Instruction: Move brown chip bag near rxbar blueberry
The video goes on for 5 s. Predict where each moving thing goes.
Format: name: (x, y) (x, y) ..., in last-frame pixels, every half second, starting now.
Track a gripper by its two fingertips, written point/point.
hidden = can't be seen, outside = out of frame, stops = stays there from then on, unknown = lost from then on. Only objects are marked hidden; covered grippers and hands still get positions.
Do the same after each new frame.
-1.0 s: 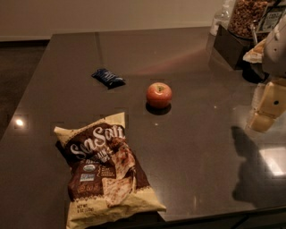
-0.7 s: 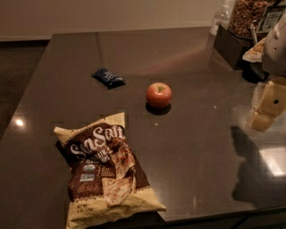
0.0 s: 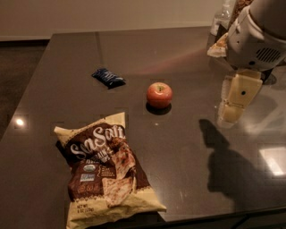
brown chip bag: (105, 173) (105, 173) (105, 173) (105, 173) (105, 172) (104, 172) (100, 168) (94, 162) (88, 156) (80, 145) (68, 129)
robot gripper: (209, 54)/(224, 125) (169, 57)/(194, 126) (132, 71)/(168, 135) (105, 89)/(148, 145) (99, 106)/(141, 151) (93, 124)/(133, 156) (87, 128)/(118, 151) (81, 125)/(100, 139) (75, 122)/(82, 128) (67, 112)/(74, 118) (59, 97)/(64, 103)

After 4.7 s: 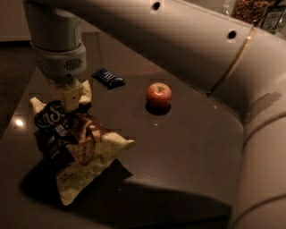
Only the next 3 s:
brown chip bag: (76, 140) (65, 124) (65, 114) (71, 107) (76, 99) (81, 101) (85, 102)
robot gripper: (64, 107)/(71, 114) (56, 92)/(61, 98) (58, 83)/(62, 89) (66, 76)/(70, 82) (74, 70)/(77, 75) (76, 69)/(81, 79) (79, 68)/(86, 84)

